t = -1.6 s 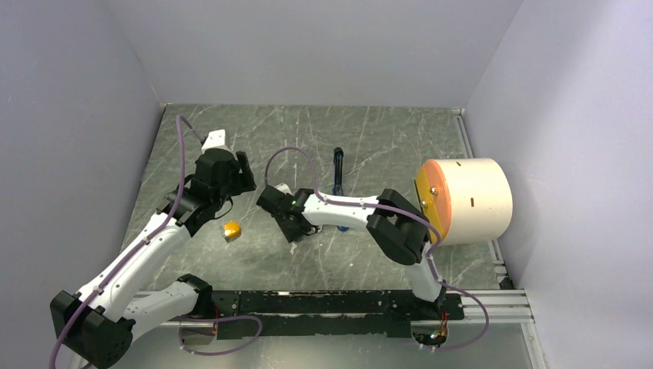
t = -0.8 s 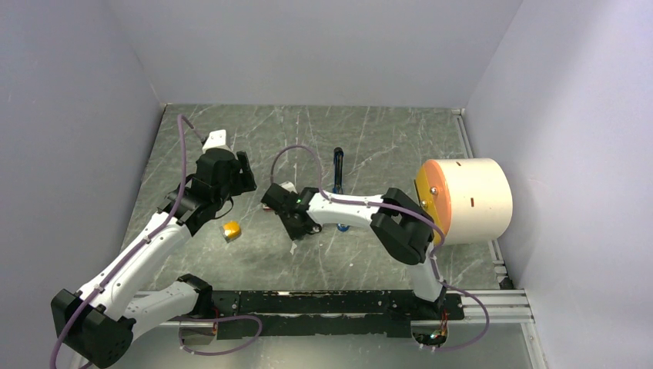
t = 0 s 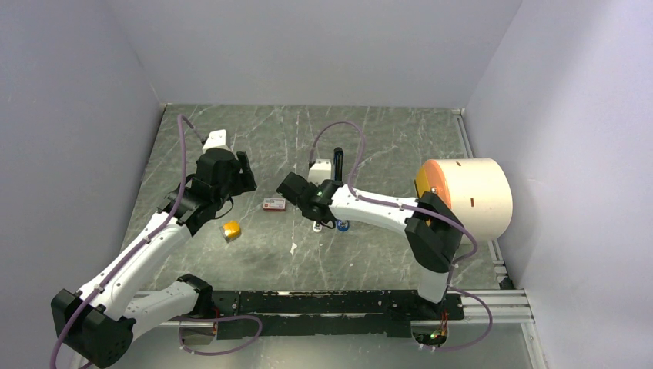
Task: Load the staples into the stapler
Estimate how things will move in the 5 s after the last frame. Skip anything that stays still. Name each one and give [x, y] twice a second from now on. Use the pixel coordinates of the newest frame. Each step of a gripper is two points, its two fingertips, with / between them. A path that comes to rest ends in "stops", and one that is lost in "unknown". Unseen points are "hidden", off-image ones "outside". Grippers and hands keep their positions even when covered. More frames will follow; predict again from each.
robot's left gripper: [227, 179]/[251, 174] [228, 179]/[252, 175] [228, 179]/[252, 175] [228, 179]/[252, 175] [228, 179]/[252, 175] [228, 179]/[252, 175] [228, 179]/[252, 175] [228, 179]/[252, 175] [228, 179]/[253, 175] [246, 197]/[268, 193] [268, 225]/[284, 220]
robot's right gripper: [315, 208]/[319, 208] [316, 211]/[321, 212] [317, 217]/[322, 218] [317, 218]/[322, 218] [318, 215]/[322, 216] [318, 215]/[322, 215] [318, 215]/[322, 216] [318, 216]/[322, 216] [315, 214]/[323, 215] [312, 213]/[325, 213] [311, 221]/[327, 220]

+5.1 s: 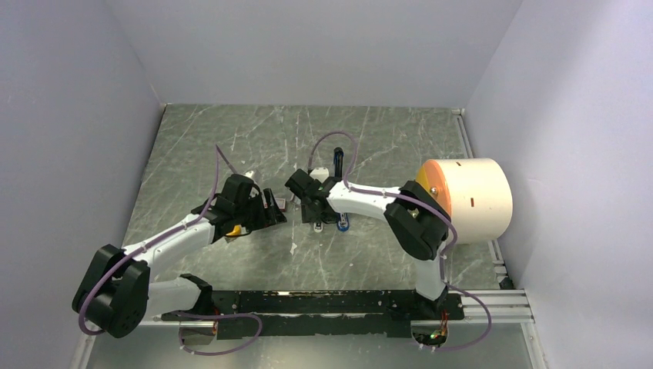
robot's left gripper: [269, 224]/[285, 219] [268, 223]/[285, 219] [268, 220]/[285, 215] [265, 220]/[282, 216] [265, 220]/[282, 216] [264, 220]/[281, 216] [264, 220]/[281, 216] [264, 220]/[281, 216] [264, 220]/[281, 216] [248, 209]/[266, 204] [215, 179]/[237, 170]
robot's right gripper: [311, 219]/[325, 219] [313, 219]/[324, 217] [311, 211]/[322, 210] [309, 220]/[319, 219] [307, 222]/[318, 220] [308, 222]/[317, 220] [312, 220]/[317, 219] [317, 219]/[319, 219] [317, 215]/[319, 215] [307, 224]/[309, 224] [308, 235]/[310, 234]

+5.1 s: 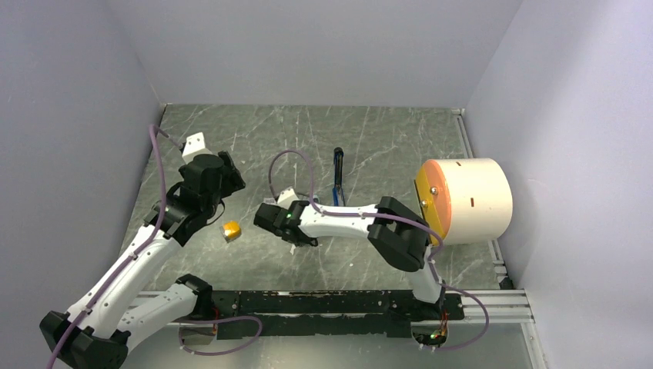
robot's left gripper: [214, 180]/[237, 172] [212, 182]/[236, 173] [211, 181]/[236, 173] [211, 182]/[236, 173] [213, 182]/[237, 174] [213, 182]/[237, 174] [216, 184]/[240, 176] [231, 200]/[258, 191] [266, 202]/[287, 194] [295, 190]/[301, 184] [295, 189]/[300, 183]
robot's right gripper: [310, 236]/[312, 235] [316, 237]/[318, 236] [312, 240]/[316, 238] [303, 241]/[307, 238] [296, 242]/[305, 236] [301, 238]/[309, 234] [301, 238]/[306, 236] [308, 234]/[312, 233] [305, 200]/[309, 201] [305, 178]/[307, 181] [305, 177]/[306, 179]

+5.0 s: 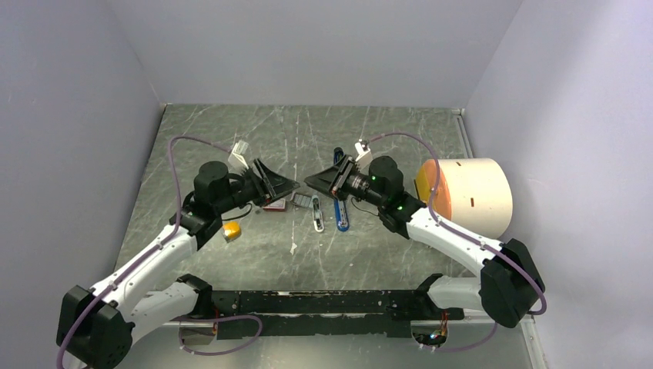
robot's left gripper: [290, 189]/[297, 183] [231, 193]/[252, 184] [173, 171]/[197, 156] [171, 173]/[196, 157] [172, 173]/[197, 157] [173, 173]/[198, 158] [175, 173]/[200, 158] [179, 174]/[204, 160] [180, 174]/[205, 160] [183, 176]/[208, 163] [213, 196]/[237, 184]
robot's right gripper: [306, 179]/[308, 181] [282, 204]/[291, 205] [242, 215]/[257, 208] [236, 216]/[249, 208] [240, 212]/[248, 207] [242, 209]/[247, 206] [243, 208]/[247, 206] [244, 209]/[249, 207] [245, 209]/[249, 207] [252, 210]/[255, 209] [263, 204]/[266, 204]

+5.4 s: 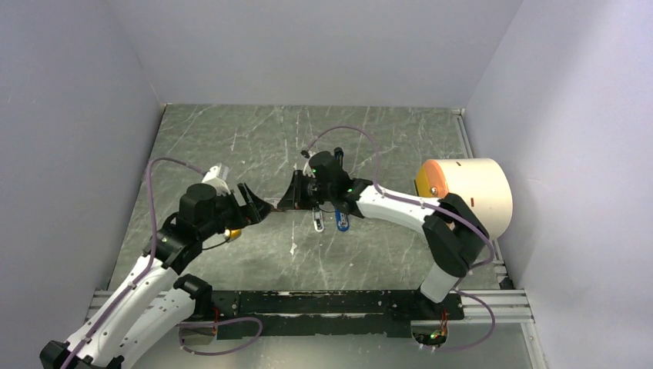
small silver staple strip: hidden hidden hidden [291, 196] [290, 195] hidden hidden hidden hidden [303, 262] [304, 261]
robot's left gripper: [252, 211]/[272, 205] [272, 188]/[288, 195] [283, 188]/[293, 196] [290, 193]/[293, 197] [290, 195]/[292, 196] [284, 196]/[287, 197] [280, 225]/[283, 226] [298, 251]/[301, 253] [301, 260]/[305, 262] [301, 254]/[314, 262] [279, 196]/[299, 199]
robot's right gripper: [278, 206]/[281, 206] [286, 193]/[288, 194] [289, 193]/[290, 195] [289, 193]/[290, 196] [290, 193]/[290, 195] [291, 191]/[294, 200] [327, 183]/[335, 190] [351, 183]/[361, 190] [354, 185]/[364, 192] [356, 187]/[366, 194] [334, 205]/[352, 213]

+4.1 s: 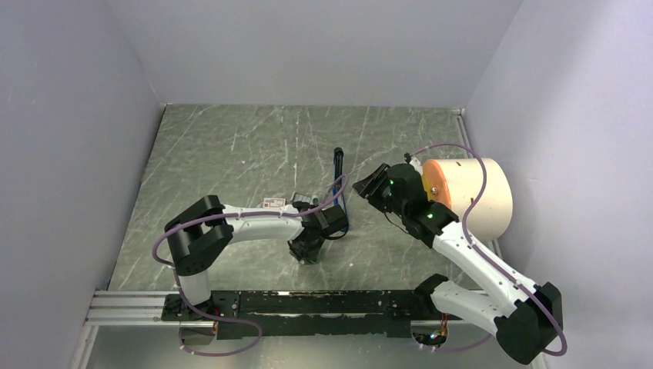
robot's left gripper: [300, 259]/[306, 263] [301, 250]/[316, 257] [268, 185]/[289, 186] [223, 174]/[247, 169] stops
robot's right gripper: [355, 185]/[365, 192] [356, 189]/[366, 196] [325, 213]/[343, 219] [302, 246]/[315, 251] [293, 253]/[305, 258] [293, 248]/[309, 252] [300, 255]/[310, 257] stops

